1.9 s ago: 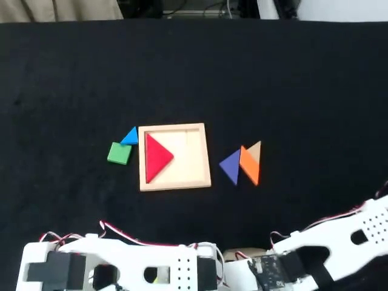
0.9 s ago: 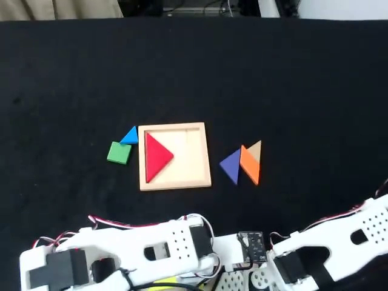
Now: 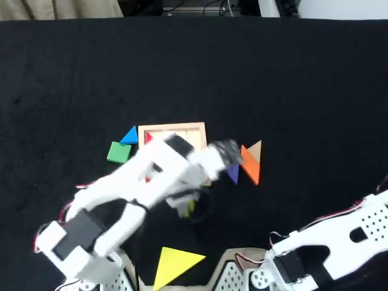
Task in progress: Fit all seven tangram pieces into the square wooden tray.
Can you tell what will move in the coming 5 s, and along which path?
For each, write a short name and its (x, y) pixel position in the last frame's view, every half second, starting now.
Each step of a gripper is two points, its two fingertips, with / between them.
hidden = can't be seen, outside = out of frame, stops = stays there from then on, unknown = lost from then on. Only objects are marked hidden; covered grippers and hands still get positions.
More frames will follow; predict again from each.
large yellow triangle: (173, 265) (173, 265) (173, 265) (173, 265) (173, 265) (170, 261) (164, 256) (159, 250) (156, 247) stops
left gripper: (187, 218)/(182, 218) (192, 247)/(185, 249) (195, 273)/(189, 268) (193, 275)/(187, 270) (190, 277)/(184, 272) (183, 248)/(177, 244) (173, 198)/(166, 196) (163, 149)/(156, 148) (148, 143)/(140, 143) (128, 166)/(120, 166) (120, 172)/(113, 171)
right gripper: outside outside outside outside outside outside outside outside outside (267, 138)/(258, 139) (258, 161)/(249, 162)

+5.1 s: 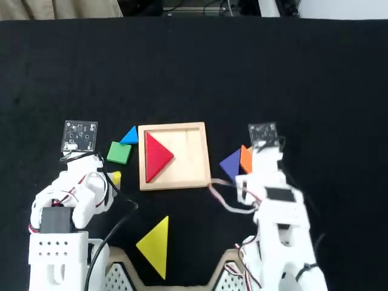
large yellow triangle: (156, 247) (156, 247) (156, 247) (156, 247) (156, 247) (156, 247) (156, 247) (157, 247) (159, 247) (160, 246) (165, 223)
left gripper: (119, 172)/(112, 172) (122, 172)/(113, 172) (136, 188)/(128, 186) (150, 205)/(142, 201) (156, 226)/(148, 221) (150, 237)/(143, 234) (145, 237)/(139, 232) (142, 246)/(138, 233) (147, 255)/(145, 227) (152, 264)/(153, 221) (162, 240)/(158, 200)
right gripper: (255, 166)/(247, 167) (253, 166)/(245, 167) (252, 179)/(245, 180) (252, 187)/(244, 188) (252, 187)/(244, 188) (249, 188)/(241, 189) (258, 176)/(250, 177) (282, 156)/(275, 157) (290, 157)/(283, 159) (298, 159)/(292, 160) (298, 161)/(292, 162)

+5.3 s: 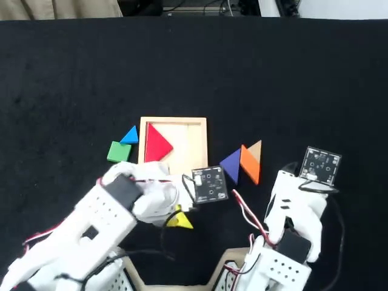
left gripper: (168, 226)/(161, 188) (156, 176)/(129, 165) (125, 180)/(98, 173) (94, 184)/(67, 180) (68, 188)/(41, 188) (60, 195)/(36, 196) (52, 202)/(30, 204) (52, 202)/(30, 204) (52, 202)/(30, 204) (53, 201)/(32, 203) (86, 210)/(66, 206)
right gripper: (298, 162)/(292, 162) (280, 152)/(273, 155) (238, 174)/(231, 177) (196, 195)/(189, 199) (162, 212)/(155, 216) (159, 210)/(152, 215) (156, 208)/(149, 214) (155, 204)/(147, 211) (152, 195)/(144, 204) (162, 166)/(155, 172) (190, 159)/(182, 163)

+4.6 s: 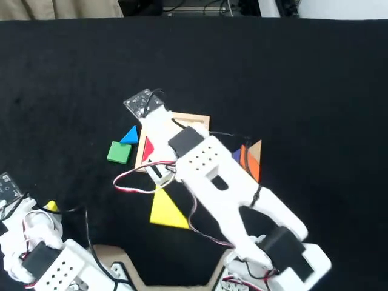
left gripper: (53, 201)/(32, 202) (94, 212)/(75, 207) (135, 222)/(117, 212) (176, 233)/(159, 217) (153, 215)/(137, 203) (160, 216)/(144, 206) (160, 234)/(147, 229) (163, 241)/(155, 240) (170, 228)/(164, 230) (178, 214)/(173, 217) (185, 207)/(182, 212)
right gripper: (165, 160)/(157, 166) (197, 158)/(189, 163) (228, 156)/(220, 159) (260, 155)/(252, 156) (258, 158)/(250, 159) (259, 155)/(252, 156) (269, 158)/(261, 159) (273, 159)/(265, 159) (281, 158)/(273, 158) (286, 157)/(278, 157) (287, 157)/(279, 156)

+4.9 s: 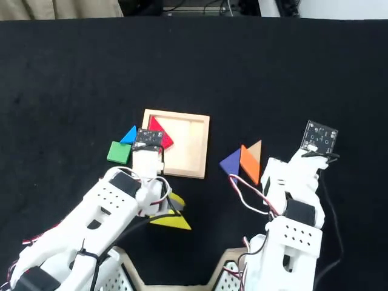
large yellow triangle: (167, 211) (168, 213) (165, 220) (162, 224) (162, 223) (162, 224) (163, 224) (164, 224) (162, 225) (153, 228) (149, 230)
left gripper: (185, 204)/(182, 210) (185, 213)/(182, 220) (187, 209)/(181, 215) (183, 207)/(176, 212) (175, 212)/(168, 217) (162, 228)/(156, 231) (174, 224)/(168, 228) (186, 220)/(180, 225) (184, 221)/(178, 227) (178, 221)/(171, 227) (177, 214)/(169, 220)
right gripper: (287, 157)/(279, 156) (284, 156)/(276, 156) (284, 156)/(276, 156) (284, 156)/(276, 156) (284, 156)/(276, 156) (284, 156)/(276, 156) (280, 157)/(272, 156) (276, 157)/(268, 156) stops

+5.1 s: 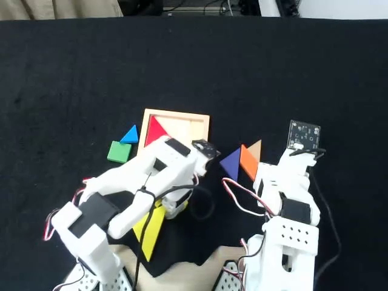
large yellow triangle: (149, 230) (143, 231) (138, 232) (138, 232) (139, 234) (146, 234) (162, 228) stops
left gripper: (178, 213)/(169, 219) (148, 212)/(139, 217) (123, 216)/(115, 219) (119, 231)/(113, 233) (118, 239)/(112, 239) (128, 234)/(122, 234) (149, 216)/(142, 217) (162, 224)/(156, 226) (174, 238)/(169, 241) (174, 242)/(170, 246) (174, 242)/(170, 246)

